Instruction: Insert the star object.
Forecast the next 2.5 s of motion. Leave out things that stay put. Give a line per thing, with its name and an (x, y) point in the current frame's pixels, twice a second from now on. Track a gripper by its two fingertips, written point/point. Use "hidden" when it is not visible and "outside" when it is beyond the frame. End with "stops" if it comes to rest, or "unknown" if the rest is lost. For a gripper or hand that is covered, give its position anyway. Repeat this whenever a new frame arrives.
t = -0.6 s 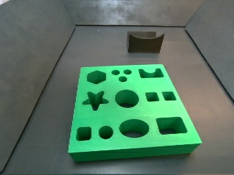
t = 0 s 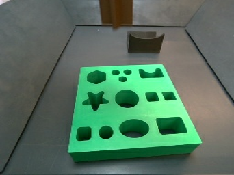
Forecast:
brown star peg: (116, 1) (100, 31) (95, 54) (93, 75) (92, 81) (92, 82)
robot gripper: outside (79, 34)/(114, 28) (78, 52)/(111, 46) (77, 75)/(108, 69) (76, 81)/(107, 75) (75, 82)/(106, 76)

